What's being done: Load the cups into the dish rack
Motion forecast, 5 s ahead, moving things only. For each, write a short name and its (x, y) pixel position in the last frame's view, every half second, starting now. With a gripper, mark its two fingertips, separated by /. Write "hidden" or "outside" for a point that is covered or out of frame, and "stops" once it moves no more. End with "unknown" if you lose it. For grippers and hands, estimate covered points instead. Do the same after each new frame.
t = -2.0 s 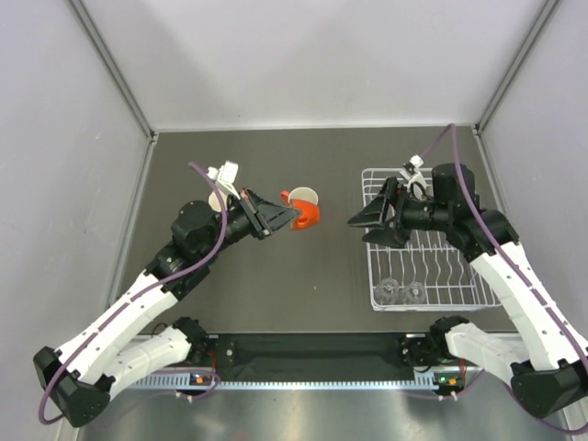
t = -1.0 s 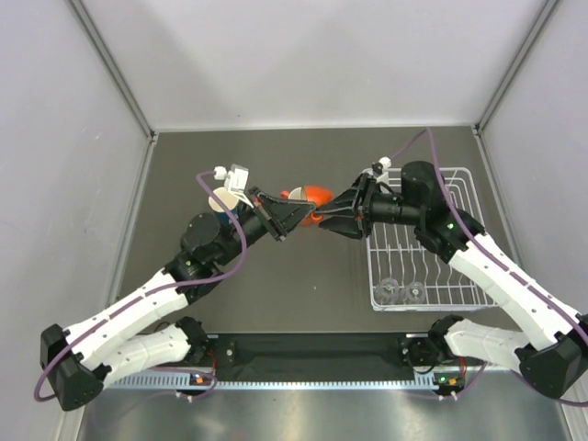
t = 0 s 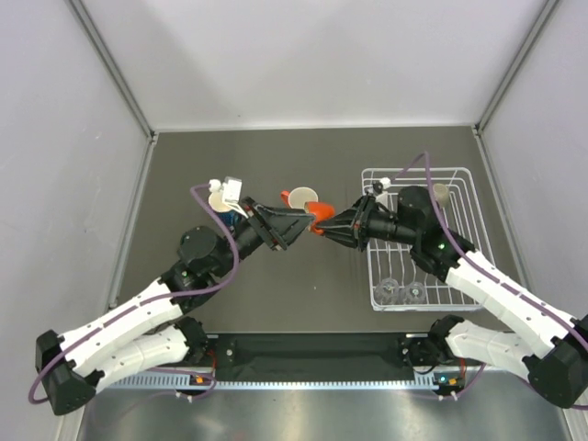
small orange cup: (321, 216) (351, 213) (399, 221) (445, 228) stops
robot's left gripper: (305, 210)/(314, 214) (261, 216)/(277, 211) (249, 236)/(271, 228) (249, 228)/(275, 225) (253, 227)/(278, 227) (235, 227)/(261, 224) (245, 225)/(273, 224) (279, 203)/(305, 206) (305, 197)/(325, 203) (306, 208)/(320, 214) (313, 205)/(316, 206)
robot's right gripper: (317, 227)/(317, 229) (347, 223)/(348, 225) (411, 226)/(413, 228) (439, 234)/(441, 236) (440, 235)/(442, 236) (433, 236)/(443, 242) (427, 217)/(453, 231) (396, 253)/(427, 261) (402, 273)/(434, 277) stops

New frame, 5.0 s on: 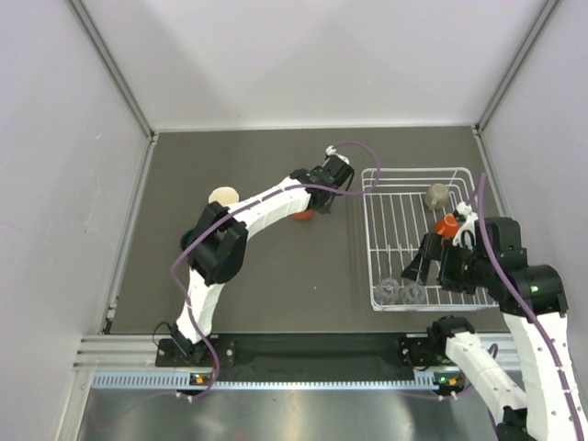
large orange mug: (302, 200) (314, 163) (300, 210) (302, 221) (323, 191) (334, 190) (335, 200) stops
robot's left gripper: (314, 204)/(316, 205) (326, 164)/(329, 165) (307, 238)/(310, 239) (313, 227)/(315, 228) (322, 171)/(323, 171) (331, 172)/(331, 170) (333, 180)/(332, 178) stops
robot's right gripper: (404, 274)/(436, 280) (393, 266)/(422, 273) (382, 256)/(409, 264) (372, 245)/(395, 254) (366, 201)/(376, 209) (363, 188)/(371, 186) (354, 189)/(365, 177) (342, 202)/(350, 187) (337, 217)/(344, 200) stops

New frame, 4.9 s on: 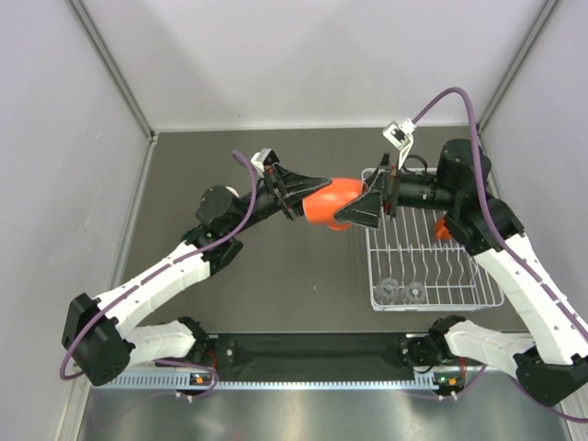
large orange mug: (334, 202) (333, 202) (331, 203) (336, 207) (352, 203) (399, 201) (408, 201) (411, 201) (408, 200) stops
robot's left gripper: (332, 182)/(330, 179) (332, 183)/(330, 180) (331, 187)/(326, 178) (334, 205)/(321, 178) (300, 216)/(292, 189) (273, 218)/(287, 198) (243, 216)/(266, 202) (227, 212)/(253, 201) (226, 217)/(252, 206) (244, 228)/(267, 217) (238, 203)/(262, 196)
robot's right gripper: (334, 214)/(342, 199) (332, 210)/(339, 199) (331, 210)/(337, 199) (335, 215)/(343, 204) (346, 212)/(363, 206) (388, 192)/(415, 198) (396, 194)/(423, 199) (400, 195)/(425, 201) (398, 193)/(428, 199) (401, 182)/(435, 188) (398, 221)/(435, 223)

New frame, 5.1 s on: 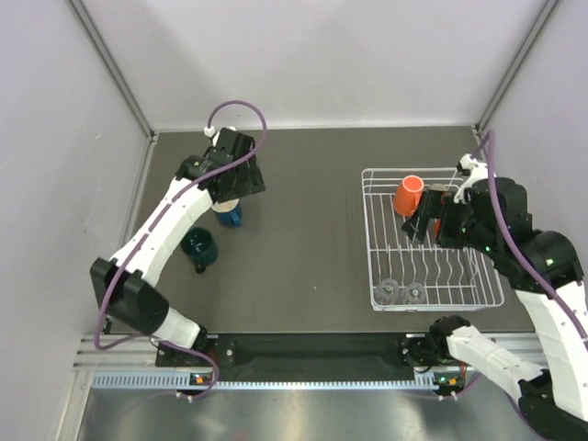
blue mug with white interior: (226, 206) (226, 206) (231, 205) (250, 196) (287, 176) (312, 183) (318, 188) (318, 188) (317, 192) (329, 198) (365, 203)
robot's left gripper: (234, 195)/(257, 188) (229, 198)/(249, 190) (241, 196)/(243, 196) (260, 189)/(261, 188) (287, 156)/(287, 155) (305, 170)/(304, 169) (307, 171)/(306, 170) (306, 172)/(306, 171) (307, 174)/(306, 173) (307, 198)/(303, 182) (258, 214)/(276, 198)
robot's right gripper: (404, 226)/(441, 228) (413, 247)/(449, 251) (415, 250)/(452, 254) (400, 249)/(434, 252) (361, 223)/(387, 222) (334, 189)/(345, 187) (325, 181)/(334, 182) (320, 180)/(328, 182) (318, 179)/(324, 182) (318, 188)/(326, 192) (385, 192)/(408, 202)

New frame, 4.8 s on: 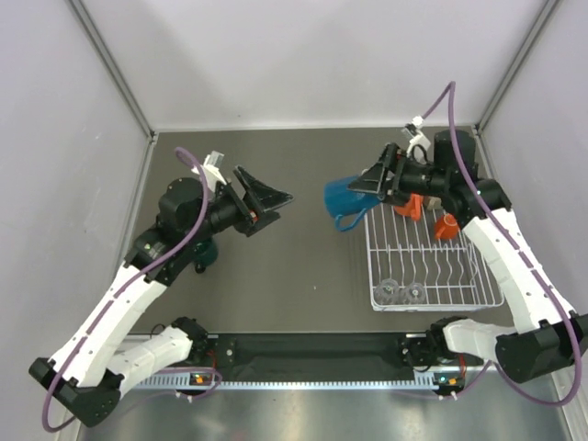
blue mug with white interior: (352, 199) (386, 209) (416, 219) (414, 227) stops
dark green mug: (199, 248) (199, 248) (199, 248) (199, 248) (199, 248) (199, 248) (199, 248) (199, 248) (199, 248) (200, 248) (215, 239)
robot's left gripper: (279, 213)/(292, 196) (251, 225)/(272, 211) (244, 227)/(268, 214) (245, 220)/(271, 212) (245, 219)/(272, 213) (243, 220)/(271, 214) (244, 221)/(271, 213) (214, 229)/(232, 221) (201, 236)/(216, 229) (207, 240)/(212, 237) (226, 225)/(227, 225)
robot's right gripper: (350, 187)/(365, 195) (409, 201)/(433, 215) (416, 203)/(437, 221) (417, 211)/(435, 231) (417, 216)/(434, 236) (415, 218)/(433, 236) (412, 209)/(439, 230) (389, 224)/(419, 237) (381, 239)/(409, 246) (384, 243)/(413, 250) (380, 245)/(407, 252)

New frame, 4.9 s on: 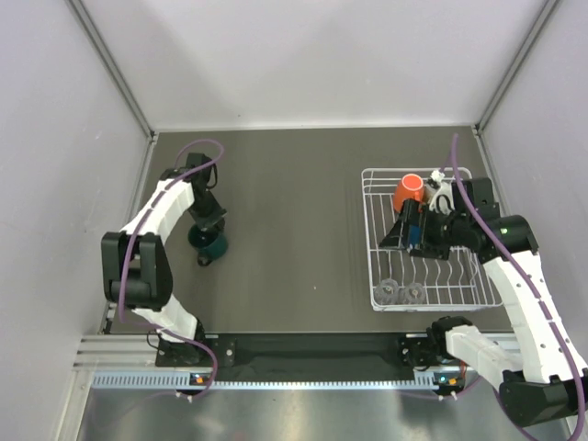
dark green mug: (208, 243) (274, 208) (309, 189) (315, 188) (319, 192) (366, 176) (388, 192) (387, 200) (384, 207) stops
robot's left gripper: (220, 232)/(221, 232) (279, 185)/(279, 184) (307, 176)/(306, 175) (303, 175)/(303, 175) (308, 183)/(301, 172) (298, 227)/(288, 197) (293, 237)/(290, 205) (289, 233)/(287, 201) (289, 234)/(288, 202) (287, 239)/(287, 207) (283, 245)/(287, 214)
robot's right gripper: (382, 245)/(409, 252) (352, 243)/(372, 245) (326, 224)/(338, 221) (316, 212)/(322, 210) (319, 211)/(320, 211) (365, 195)/(368, 196) (391, 207)/(394, 207) (387, 220)/(390, 220) (385, 222)/(388, 222) (376, 222)/(398, 222) (370, 208)/(402, 210)

